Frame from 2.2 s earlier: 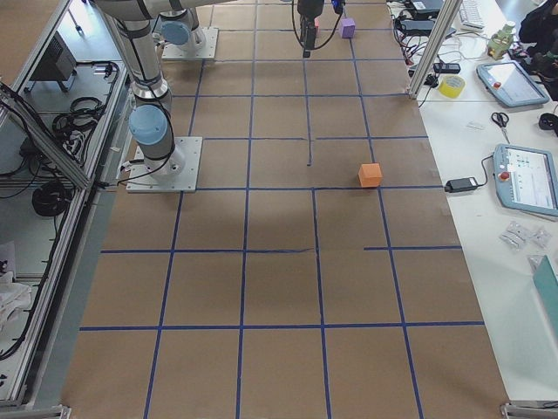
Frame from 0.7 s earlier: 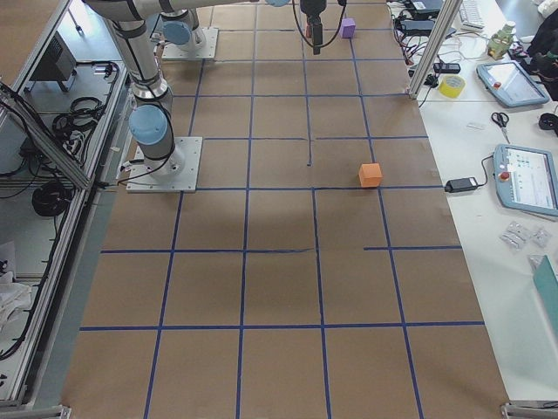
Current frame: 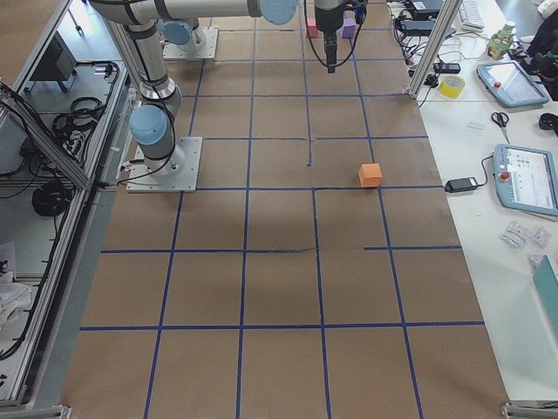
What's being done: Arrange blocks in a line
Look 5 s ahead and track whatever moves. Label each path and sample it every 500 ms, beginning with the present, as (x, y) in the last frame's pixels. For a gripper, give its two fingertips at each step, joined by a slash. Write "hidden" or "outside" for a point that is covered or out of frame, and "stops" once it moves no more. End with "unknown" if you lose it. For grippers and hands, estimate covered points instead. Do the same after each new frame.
orange cube: (371, 175) (371, 175) (371, 175) (371, 175) (371, 175) (371, 175) (371, 174) (369, 161) (361, 128) (354, 94) (352, 88)
robot's right gripper: (330, 54)/(331, 72) (365, 98)/(369, 118) (373, 139)/(383, 158) (367, 156)/(376, 175) (365, 167)/(372, 187) (367, 166)/(371, 186) (368, 168)/(371, 181) (368, 162)/(370, 174) (359, 113)/(361, 124) (352, 88)/(353, 98) (350, 80)/(351, 90)

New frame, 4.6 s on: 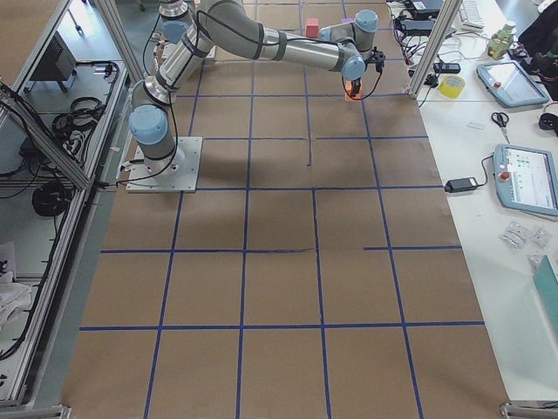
robot's left gripper: outside outside outside outside outside outside outside (321, 10)/(325, 21) (337, 42)/(342, 53) (347, 62)/(353, 73) (350, 71)/(356, 82)
robot's right gripper: (352, 87)/(353, 96) (350, 80)/(350, 90) (349, 82)/(350, 91) (349, 83)/(350, 92) (349, 81)/(350, 92) (359, 68)/(361, 83) (355, 53)/(355, 69) (310, 55)/(309, 71) (317, 52)/(316, 70) (298, 48)/(295, 64) (308, 47)/(305, 64)

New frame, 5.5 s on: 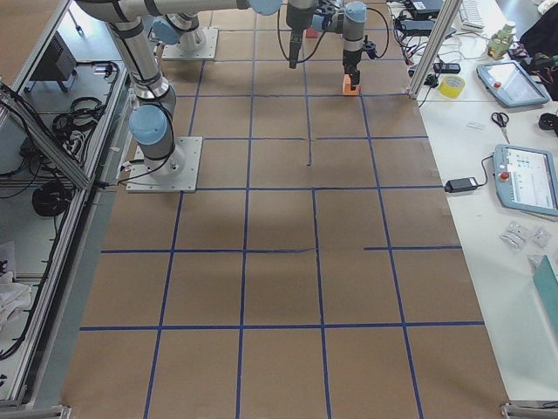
orange cube: (350, 85) (352, 80) (352, 66) (351, 37) (342, 18) (338, 16) (334, 17) (332, 19) (331, 22) (330, 25) (330, 28)
robot's left gripper: (347, 77)/(354, 89) (350, 85)/(355, 93) (352, 68)/(355, 76) (352, 37)/(356, 43) (341, 19)/(344, 25) (335, 14)/(337, 19) (334, 19)/(336, 25) (332, 23)/(334, 29) (330, 26)/(332, 32) stops
robot's right gripper: (296, 51)/(293, 68) (301, 54)/(299, 71) (302, 54)/(300, 71) (301, 54)/(300, 71) (302, 52)/(300, 70) (300, 51)/(302, 68) stops

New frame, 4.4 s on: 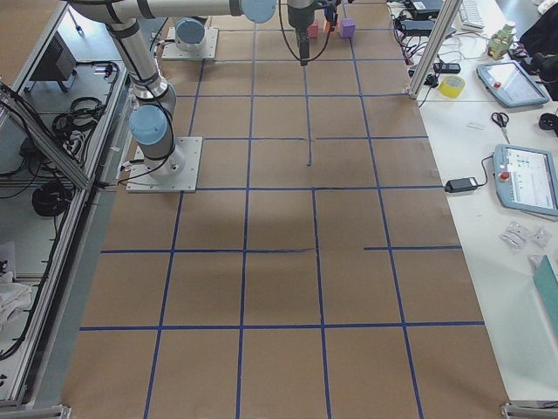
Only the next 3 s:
robot's left gripper: (330, 27)/(332, 32) (329, 28)/(331, 34) (329, 28)/(332, 34) (330, 23)/(334, 32) (330, 15)/(333, 25) (327, 8)/(329, 18) outside/(314, 2)

